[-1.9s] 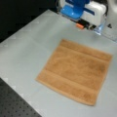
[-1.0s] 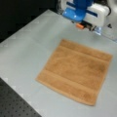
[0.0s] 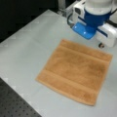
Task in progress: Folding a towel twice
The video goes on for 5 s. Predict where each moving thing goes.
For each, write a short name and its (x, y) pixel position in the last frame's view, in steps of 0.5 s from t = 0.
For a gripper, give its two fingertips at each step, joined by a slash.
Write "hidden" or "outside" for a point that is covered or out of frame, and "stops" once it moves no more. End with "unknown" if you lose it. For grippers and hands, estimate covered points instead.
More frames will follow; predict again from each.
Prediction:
gripper: (85, 37)/(100, 47) (86, 39)/(100, 50) (93, 49)/(105, 62) (95, 56)/(105, 71) (96, 68)/(105, 84) (98, 76)/(107, 93) (94, 82)/(102, 99) (94, 91)/(102, 109) (92, 94)/(99, 112) (92, 95)/(98, 113) (90, 95)/(97, 113)

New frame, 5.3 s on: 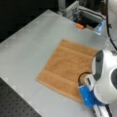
brown towel: (76, 71) (76, 71) (76, 71) (76, 71) (76, 68) (75, 66) (76, 64) (77, 61) (77, 61) (77, 60) (79, 58)
gripper: (89, 95)/(96, 113) (90, 96)/(95, 112) (91, 103)/(93, 108) (92, 106)/(92, 107) (96, 95)/(96, 96) (92, 73)/(93, 73) (83, 57)/(84, 57) (91, 56)/(92, 57) (93, 56)/(94, 57) (95, 53)/(96, 53) (98, 48)/(99, 49)

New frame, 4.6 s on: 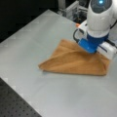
brown towel: (77, 60) (79, 58) (81, 57) (81, 57) stops
gripper: (96, 52)/(96, 52) (99, 48)/(99, 48) (103, 48)/(104, 48) (106, 49)/(106, 49) (107, 50)/(107, 50) (108, 51)/(108, 51) (107, 50)/(110, 53) (105, 45)/(114, 54) (107, 43)/outside (105, 54)/(115, 65) (101, 60)/(109, 73)

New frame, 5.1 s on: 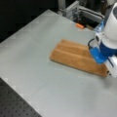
gripper: (101, 61)/(109, 74) (103, 62)/(111, 75) (104, 64)/(112, 77) (99, 65)/(107, 78) (99, 68)/(108, 81) (100, 67)/(109, 81) (100, 65)/(109, 79) (98, 66)/(107, 79) (100, 69)/(105, 77) (102, 73)/(103, 74) (102, 68)/(102, 68)

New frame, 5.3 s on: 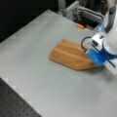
brown towel: (79, 55) (75, 54) (72, 52) (70, 50) (69, 50) (67, 51) stops
gripper: (98, 63)/(98, 63) (88, 53)/(88, 54) (79, 44)/(80, 44) (68, 41)/(69, 41) (60, 42)/(61, 42) (55, 48)/(55, 48) (54, 51)/(55, 51) (55, 55)/(56, 55) (55, 55)/(56, 55) (55, 55)/(56, 55) (50, 55)/(59, 55)

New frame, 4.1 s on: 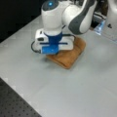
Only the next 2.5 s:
gripper: (55, 55)/(56, 55) (55, 55)/(56, 55) (49, 54)/(60, 55) (46, 48)/(61, 48) (47, 39)/(62, 40) (53, 34)/(68, 36)

